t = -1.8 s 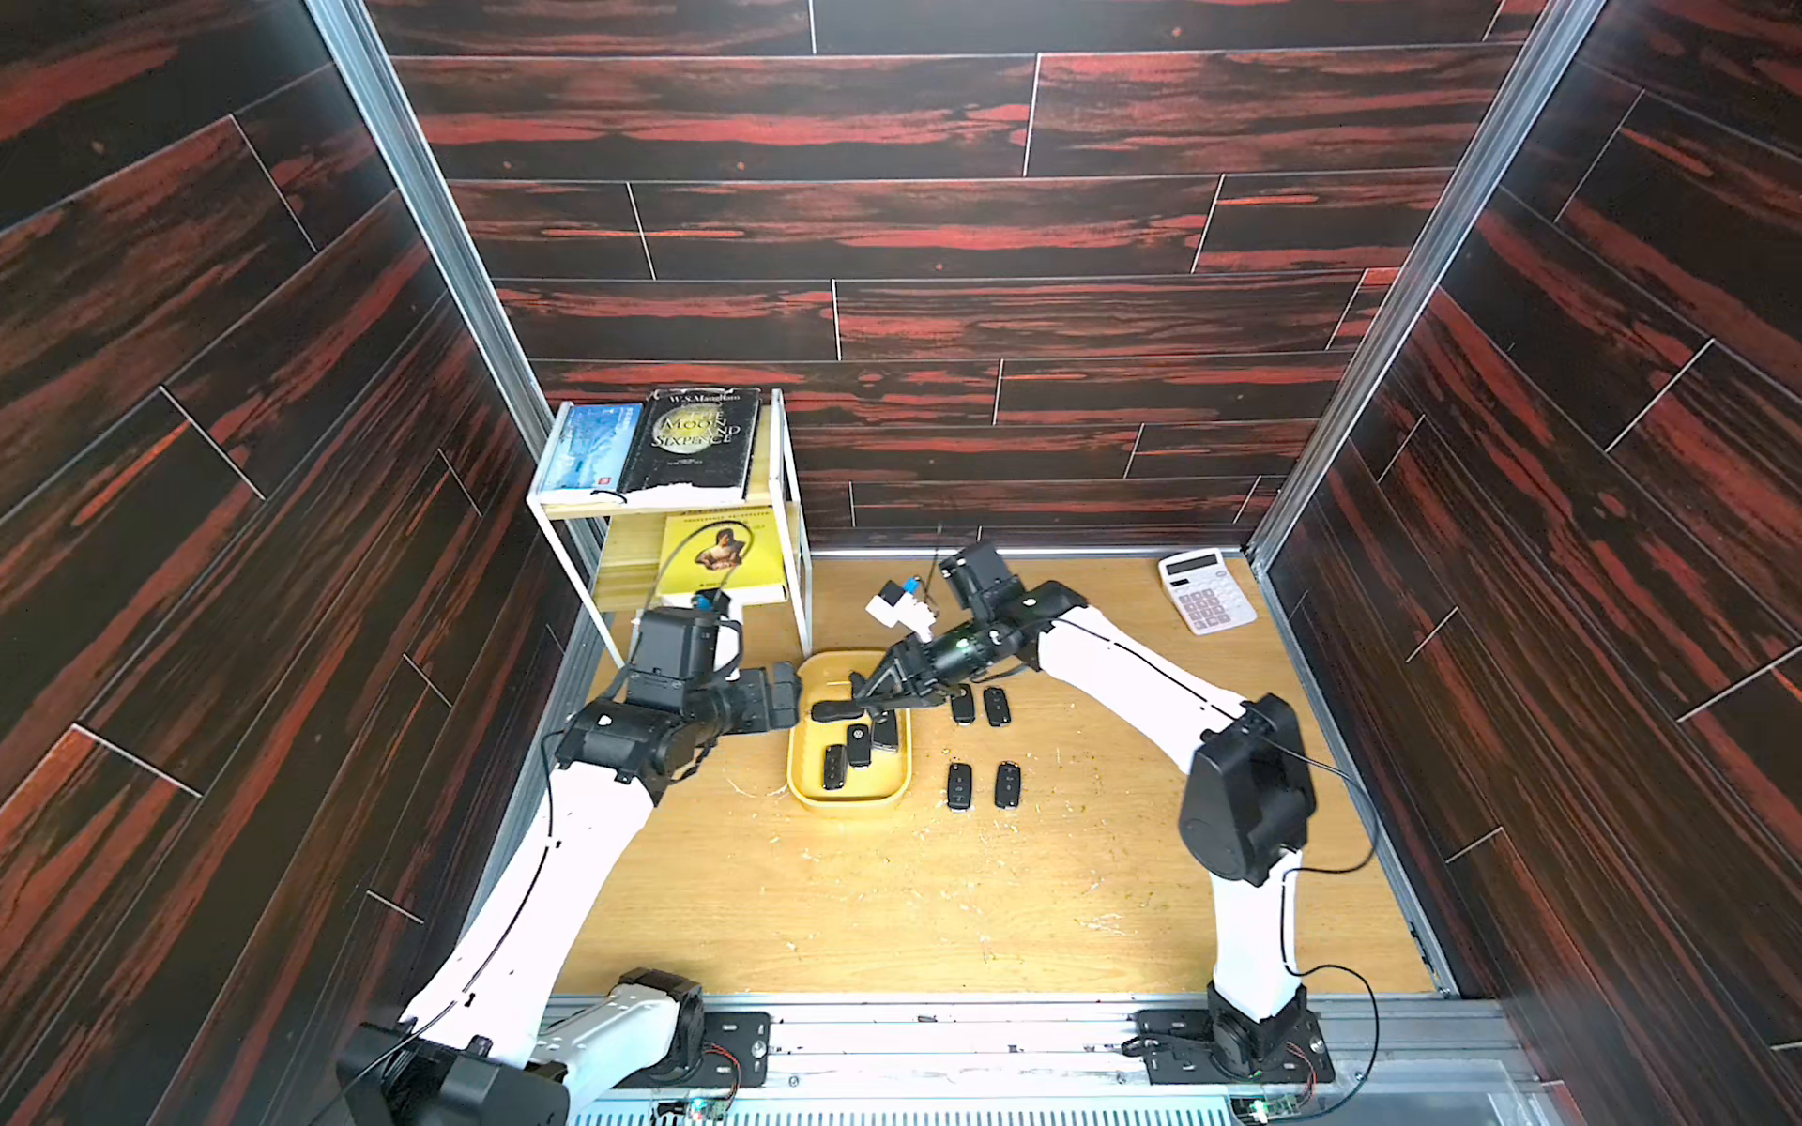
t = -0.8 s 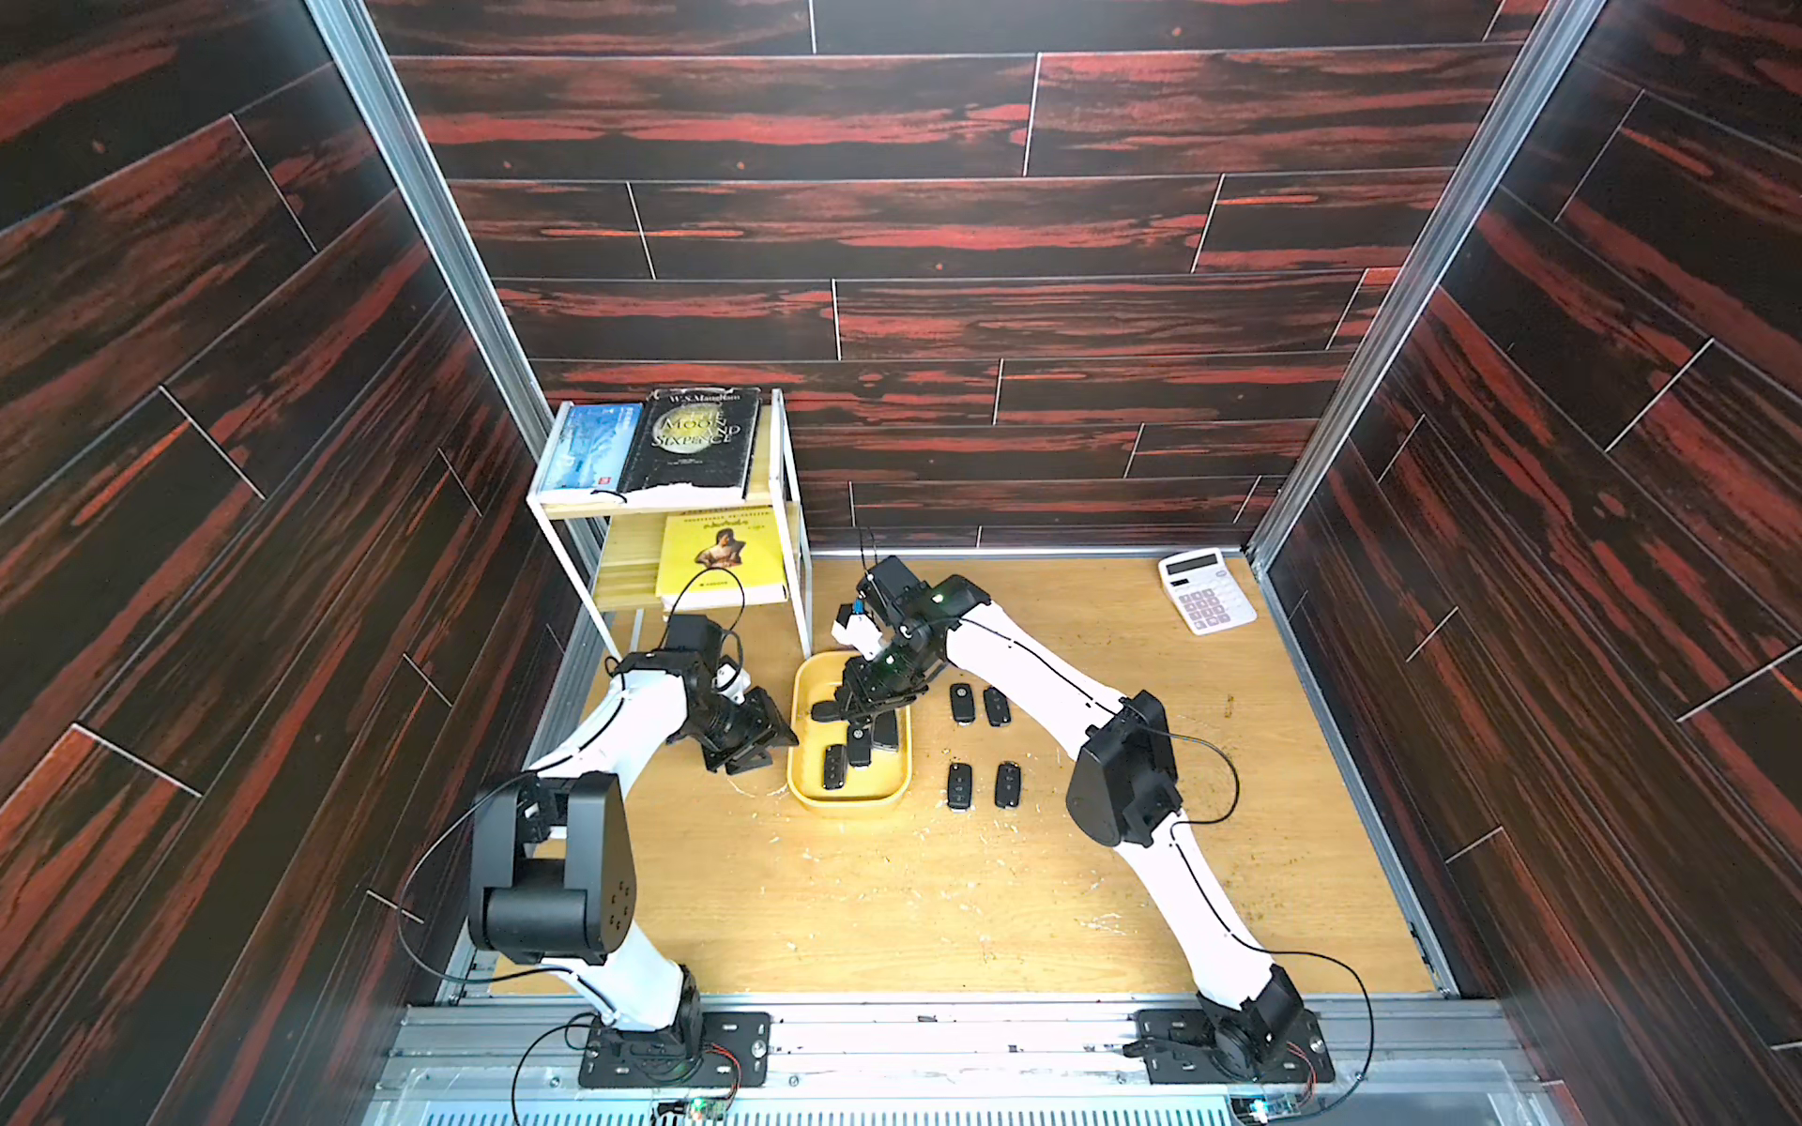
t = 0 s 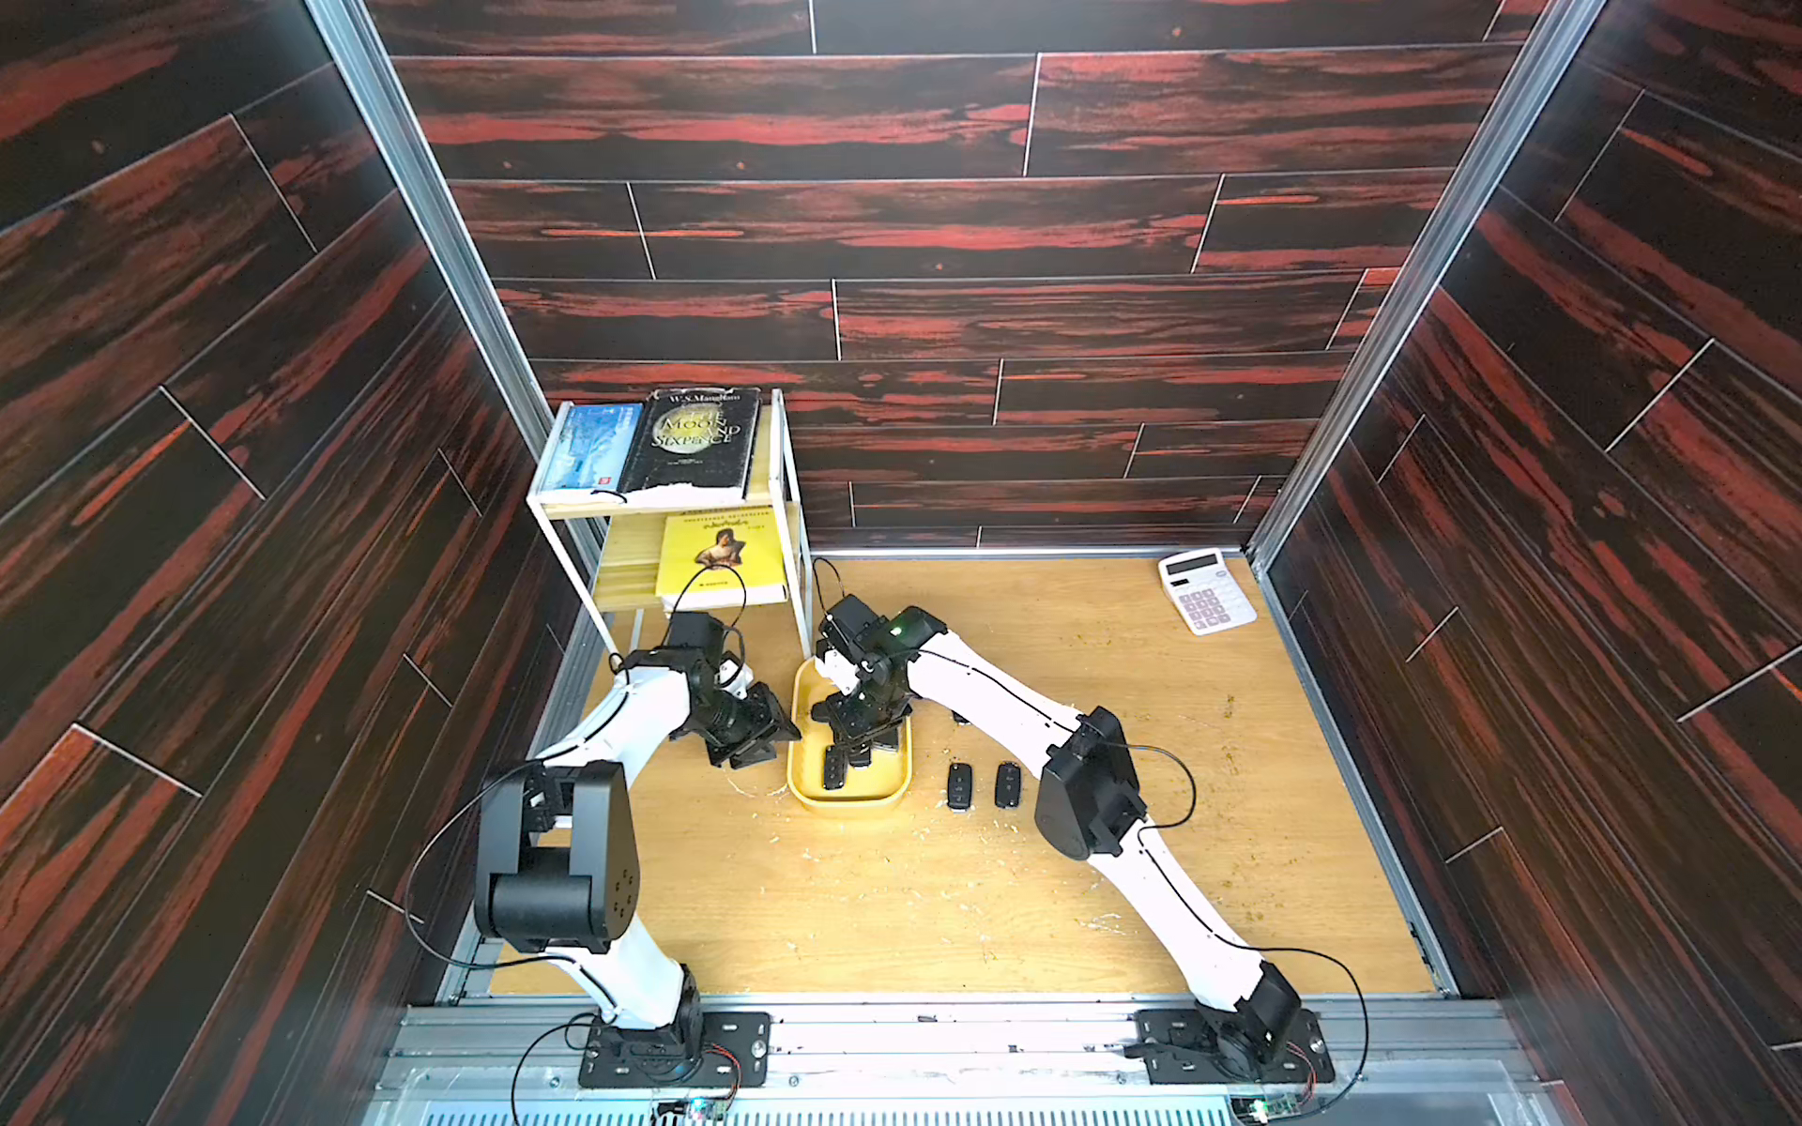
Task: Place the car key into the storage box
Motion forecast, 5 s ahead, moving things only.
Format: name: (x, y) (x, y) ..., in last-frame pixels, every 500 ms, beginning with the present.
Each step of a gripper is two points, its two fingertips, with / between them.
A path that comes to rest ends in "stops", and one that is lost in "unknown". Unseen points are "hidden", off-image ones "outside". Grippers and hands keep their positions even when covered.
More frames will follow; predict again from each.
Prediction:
black car key: (1008, 785) (1008, 785) (1008, 785) (1008, 785) (1008, 785) (1008, 785) (1008, 785) (1008, 785) (1008, 785) (1008, 785) (986, 749)
robot's left gripper: (776, 753)/(800, 736) (778, 749)/(801, 732) (784, 745)/(798, 734) (780, 750)/(803, 734) (771, 757)/(812, 728) (763, 744)/(813, 712) (805, 671)/(870, 661) (803, 693)/(870, 690) (801, 695)/(868, 693) (801, 695)/(868, 693) (826, 689)/(890, 691)
robot's right gripper: (838, 744)/(859, 735) (816, 747)/(836, 741) (806, 750)/(833, 742) (811, 750)/(844, 739) (818, 685)/(858, 669) (996, 682)/(1043, 678) (1001, 745)/(1047, 742) (973, 794)/(1017, 786) (987, 788)/(1032, 782) (997, 793)/(1021, 789) (975, 754)/(1000, 752)

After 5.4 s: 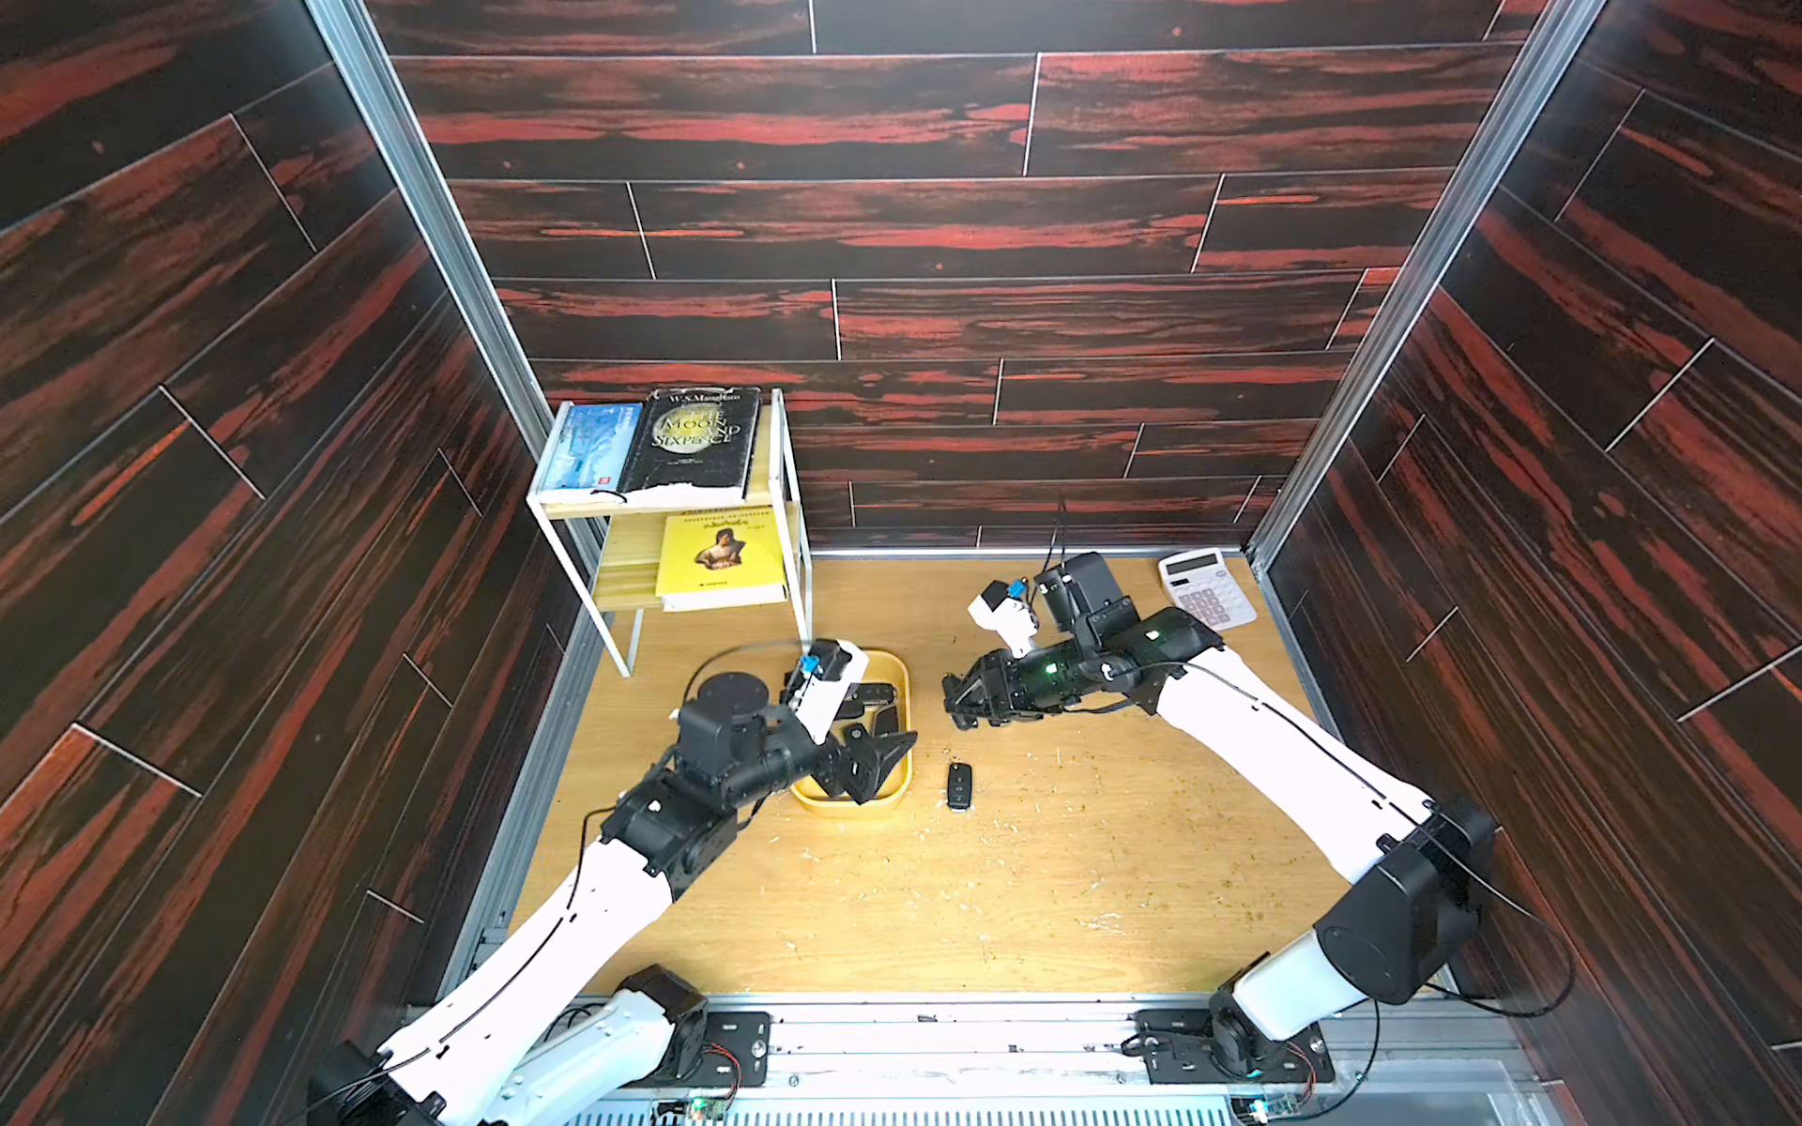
black car key: (957, 701) (940, 717) (938, 720) (938, 724) (938, 726) (938, 726) (935, 727) (918, 732) (894, 732) (877, 718) (862, 690)
robot's left gripper: (858, 684)/(913, 734) (896, 690)/(934, 771) (910, 686)/(943, 772) (934, 690)/(958, 762) (936, 695)/(956, 756) (935, 695)/(956, 756) (934, 697)/(955, 758) (914, 702)/(940, 760) (882, 702)/(917, 751) (845, 664)/(895, 691) (824, 682)/(874, 693)
robot's right gripper: (946, 706)/(965, 708) (931, 715)/(938, 721) (931, 724)/(936, 731) (930, 726)/(935, 732) (930, 726)/(935, 733) (930, 726)/(935, 733) (928, 721)/(935, 733) (918, 717)/(928, 732) (938, 653)/(945, 674) (962, 635)/(976, 657) (1007, 676)/(1054, 683)

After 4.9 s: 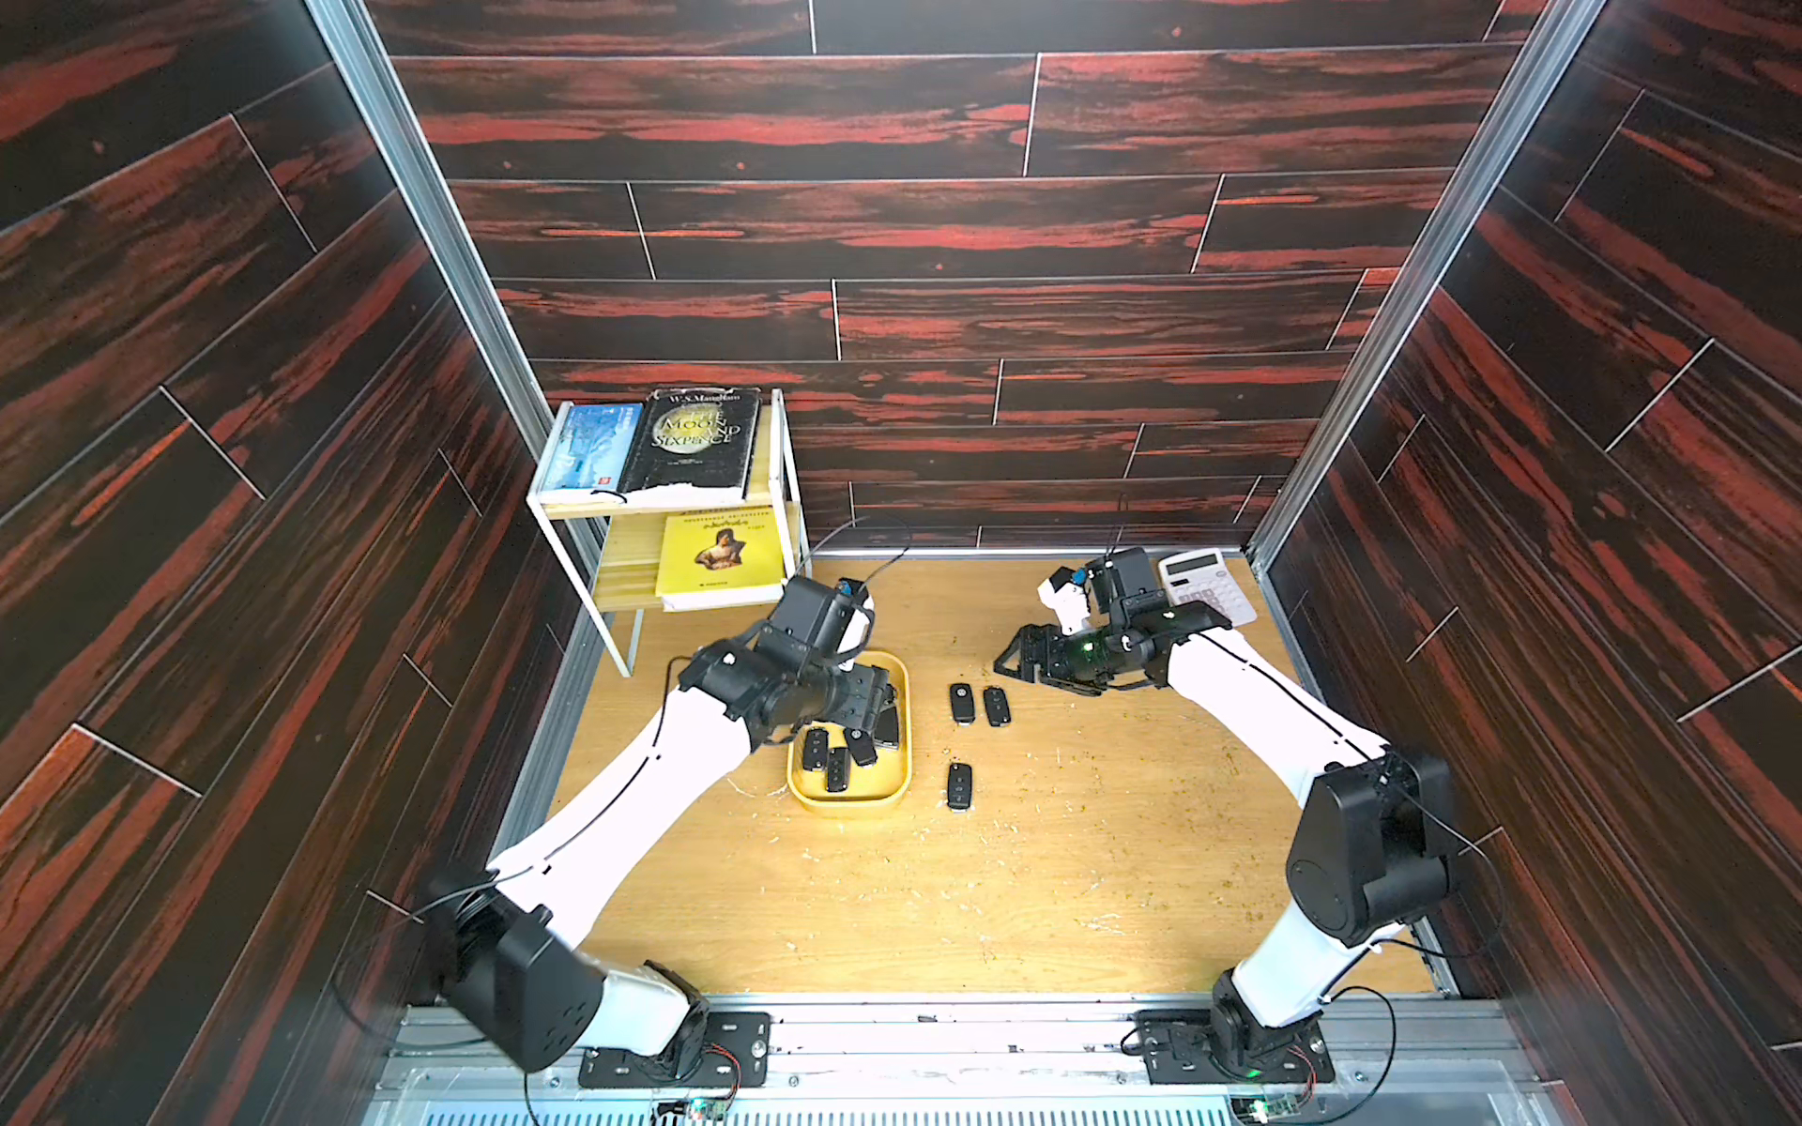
black car key: (870, 695) (847, 685) (840, 686) (836, 685) stops
robot's left gripper: (832, 680)/(882, 694) (838, 700)/(885, 706) (822, 699)/(868, 699) (822, 690)/(867, 688) (822, 702)/(865, 701) (820, 694)/(863, 692) (814, 693)/(874, 690) (817, 693)/(878, 689) (835, 641)/(899, 633) (866, 604)/(904, 572) (873, 570)/(871, 528)
robot's right gripper: (995, 667)/(1038, 678) (1020, 702)/(1072, 706) (1020, 717)/(1072, 720) (1019, 718)/(1071, 720) (1020, 726)/(1072, 728) (1021, 733)/(1073, 736) (1022, 732)/(1074, 734) (1022, 732)/(1074, 734) (1018, 722)/(1080, 725) (1003, 698)/(1055, 697) (996, 707)/(1038, 704)

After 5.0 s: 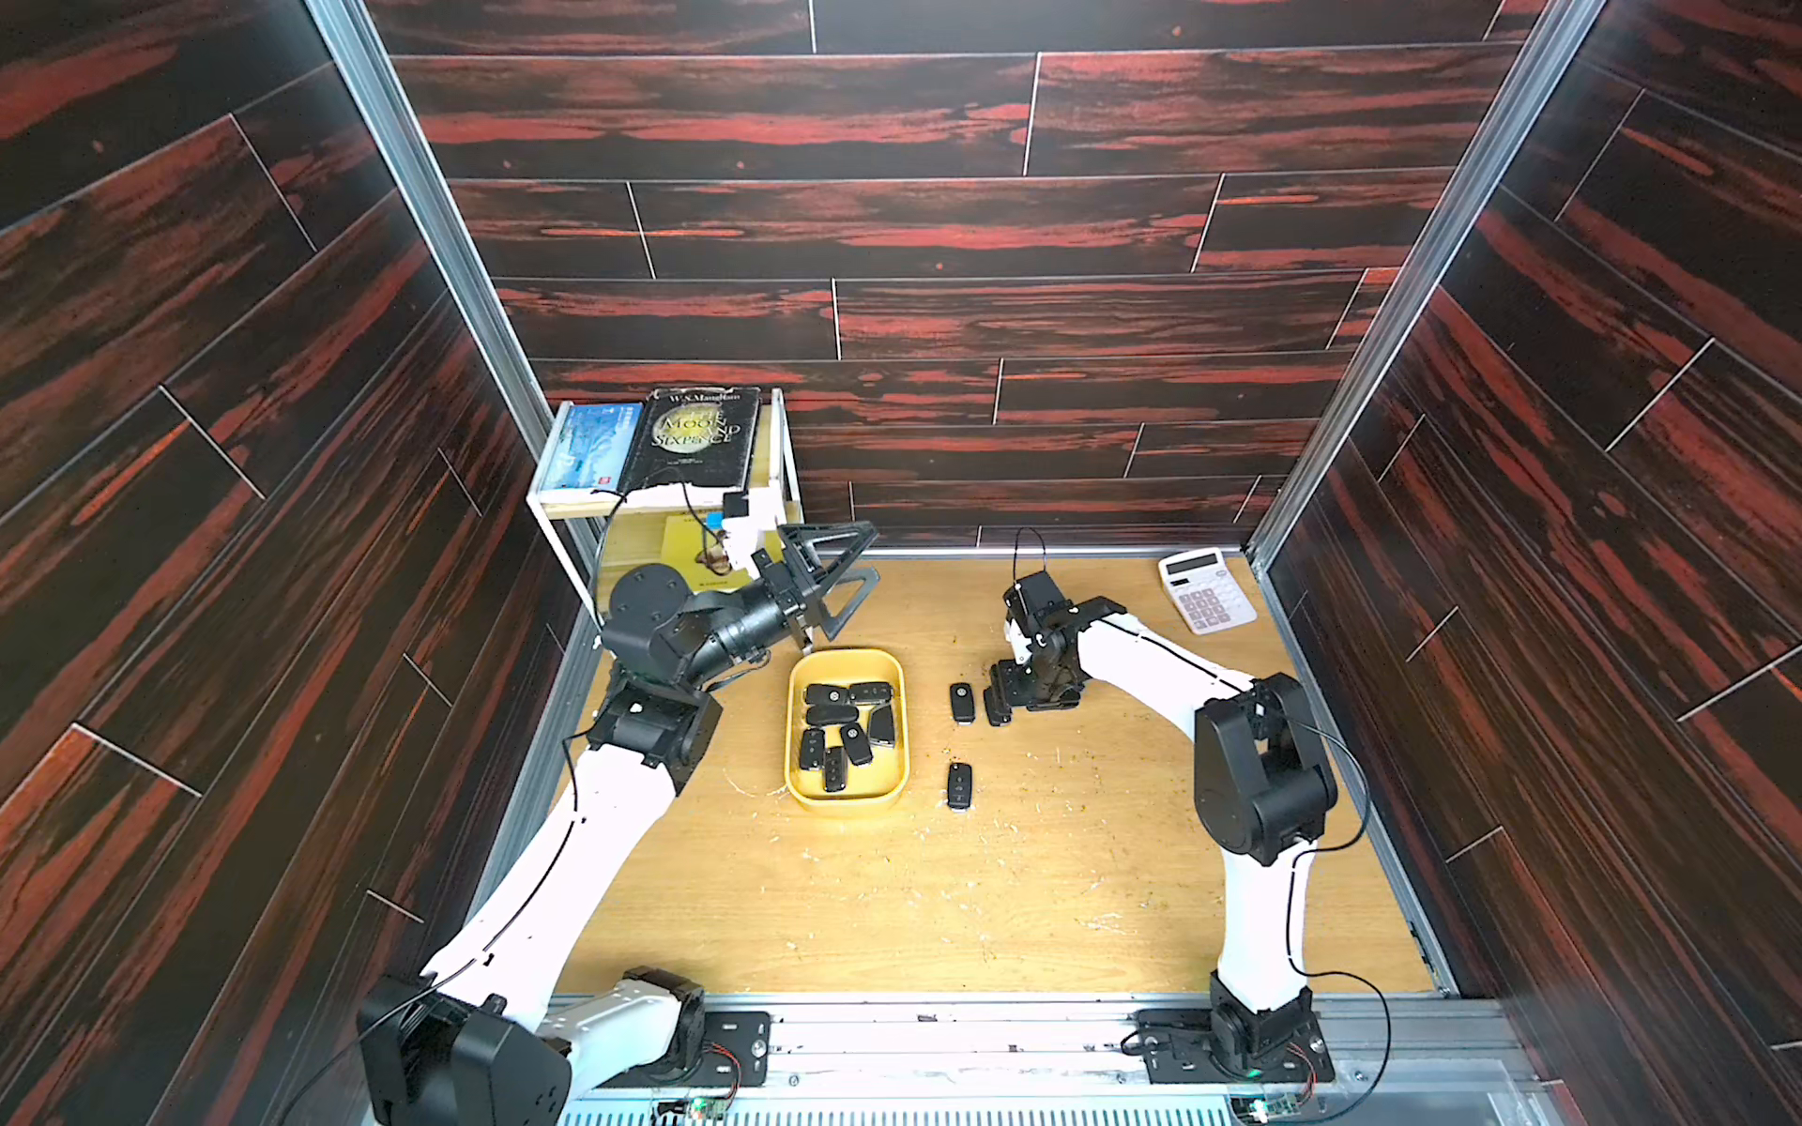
black car key: (997, 704) (997, 704) (997, 704) (996, 701) (993, 698) (983, 683) (961, 646) (901, 648) (831, 659) (841, 683) (851, 707)
robot's left gripper: (873, 570)/(871, 528) (848, 645)/(876, 599) (831, 667)/(870, 625) (819, 681)/(865, 643) (818, 683)/(865, 646) (821, 683)/(868, 648) (818, 677)/(867, 656) (744, 693)/(803, 675) (745, 744)/(787, 710) (762, 753)/(788, 728) (770, 742)/(788, 724)
robot's right gripper: (996, 707)/(1038, 704) (982, 712)/(1020, 707) (990, 710)/(1014, 706) (989, 709)/(1012, 705) (989, 715)/(1009, 711) (994, 714)/(1007, 712) (961, 657)/(974, 656) (878, 664)/(886, 665) (825, 671)/(834, 672) (836, 701)/(846, 701) (845, 729)/(857, 727)

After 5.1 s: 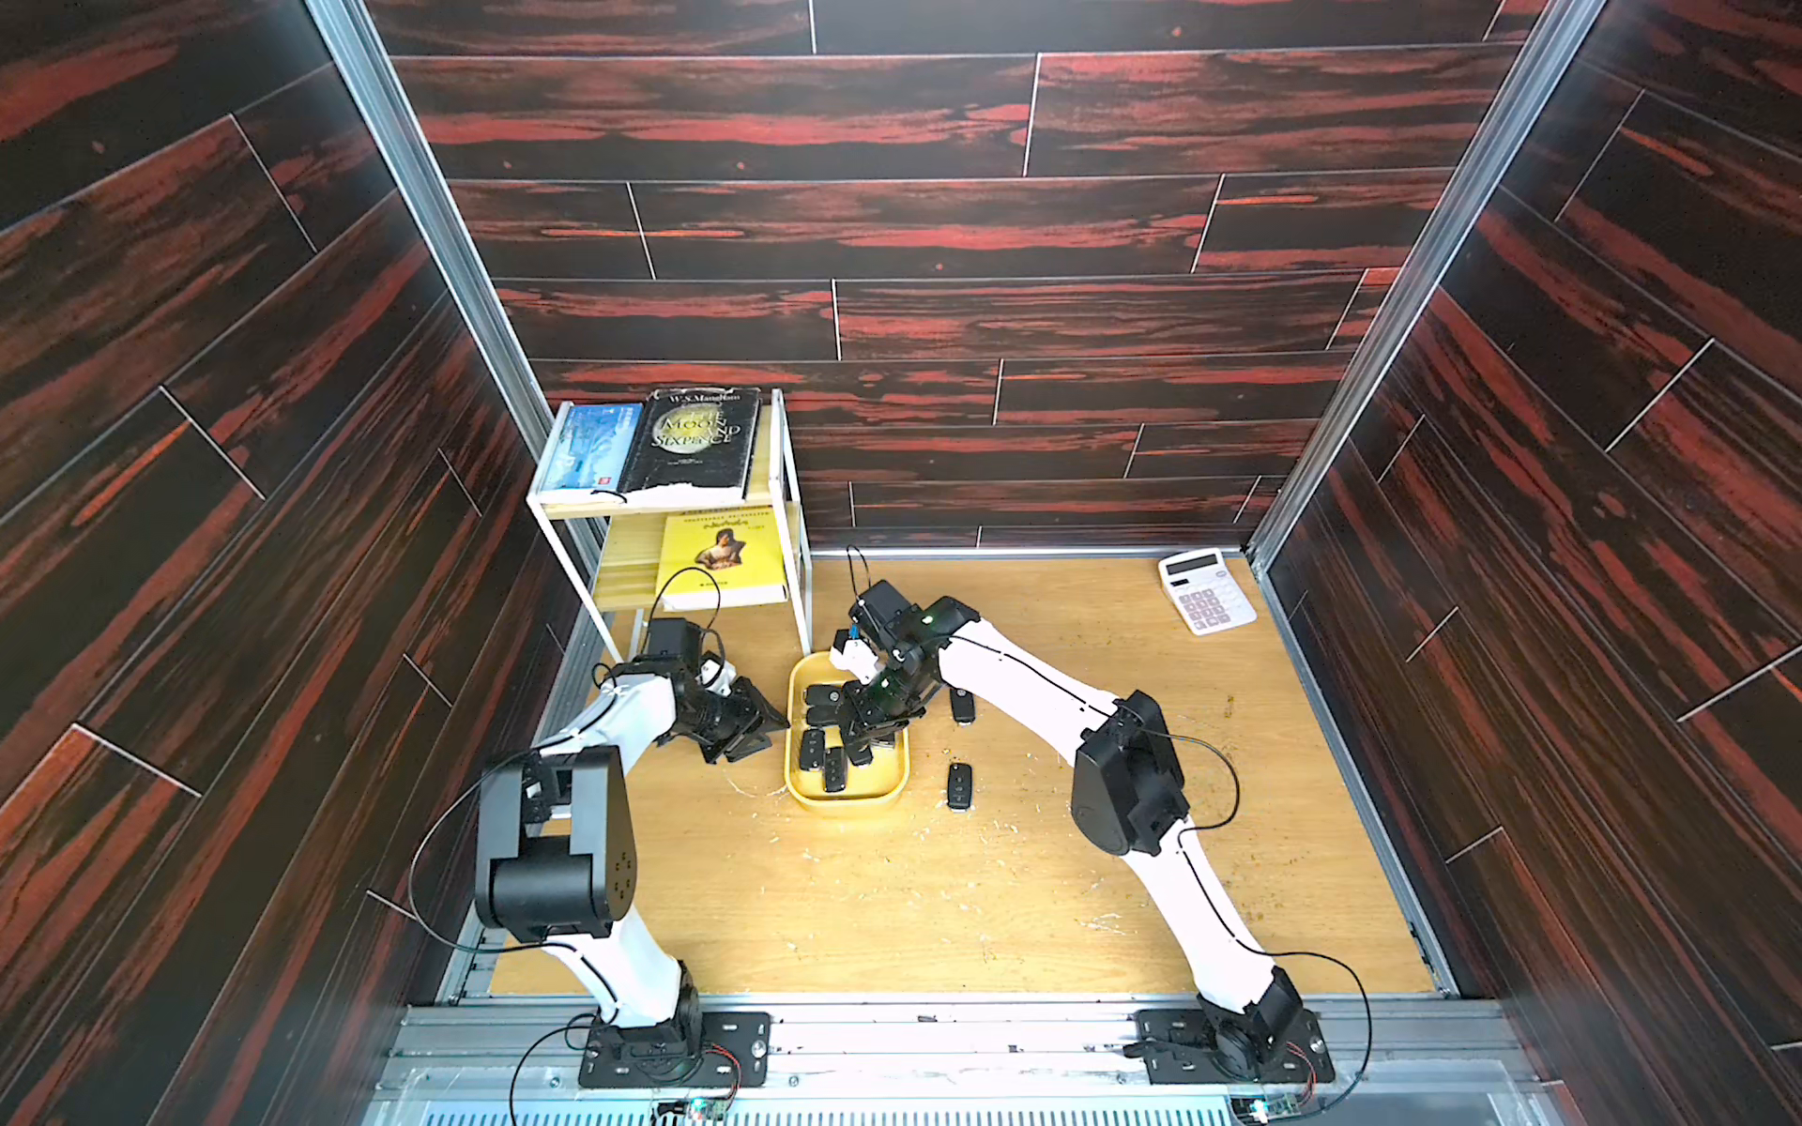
black car key: (853, 712) (834, 730) (818, 752) (819, 773) stops
robot's left gripper: (772, 741)/(789, 724) (786, 734)/(797, 723) (791, 734)/(800, 725) (791, 733)/(800, 724) (791, 733)/(801, 724) (791, 733)/(801, 724) (788, 737)/(804, 722) (773, 749)/(815, 712) (729, 696)/(787, 664) (714, 687)/(776, 656) (728, 668)/(787, 642)
robot's right gripper: (845, 739)/(857, 737) (829, 761)/(840, 758) (825, 778)/(837, 773) (814, 788)/(826, 783) (799, 793)/(836, 779) (803, 778)/(841, 763) (879, 691)/(919, 682) (927, 716)/(967, 710) (938, 720)/(978, 715) (939, 714)/(978, 708) (957, 710)/(978, 707)

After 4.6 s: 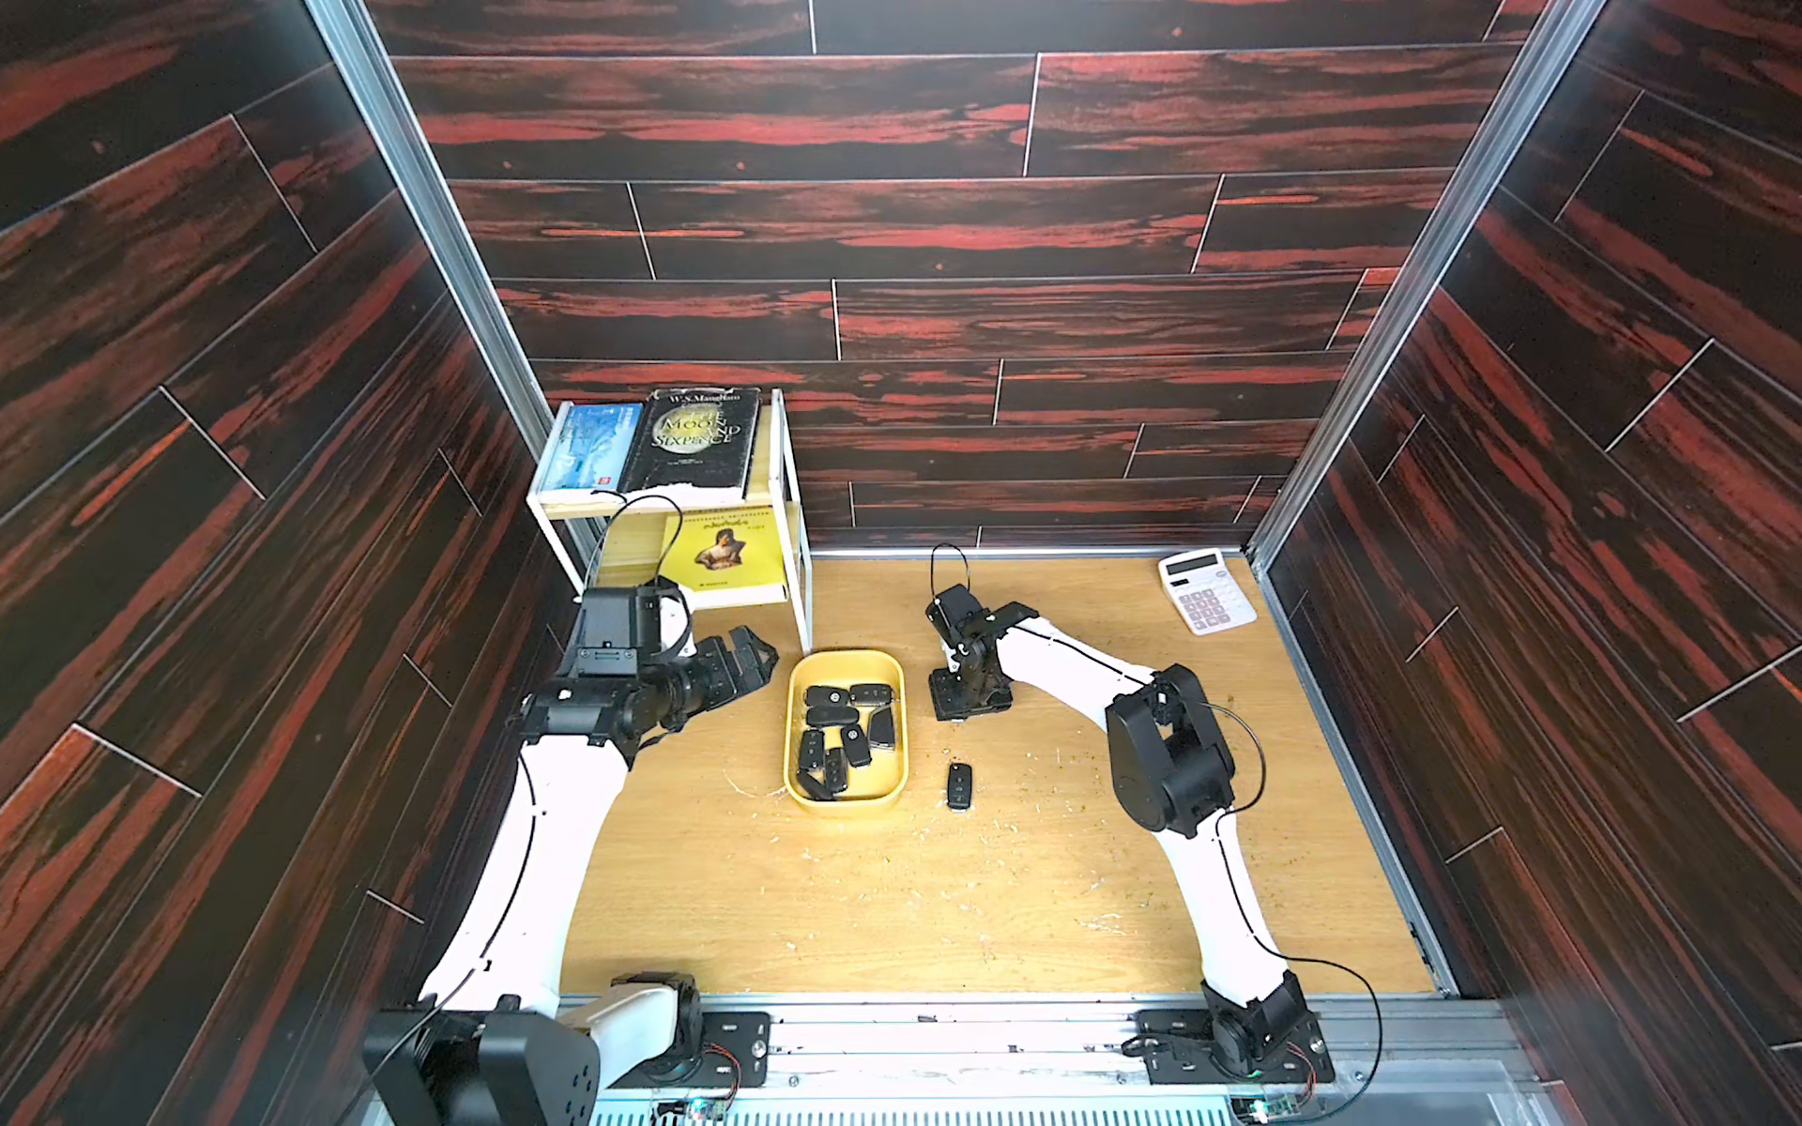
black car key: (960, 701) (958, 699) (958, 697) (965, 705) (970, 727) (966, 743) (962, 759) (961, 770) stops
robot's left gripper: (714, 686)/(775, 656) (740, 683)/(797, 658) (848, 759)/(902, 745) (890, 762)/(947, 761) (898, 736)/(953, 787) (899, 749)/(938, 826) (926, 724)/(959, 805) (949, 714)/(979, 792) (956, 724)/(979, 788) (948, 726)/(971, 790) (941, 734)/(965, 796)
robot's right gripper: (942, 713)/(980, 707) (957, 710)/(978, 707) (949, 716)/(970, 713) (963, 725)/(984, 724) (967, 733)/(984, 733) (967, 761)/(976, 764) (962, 773)/(968, 778) stops

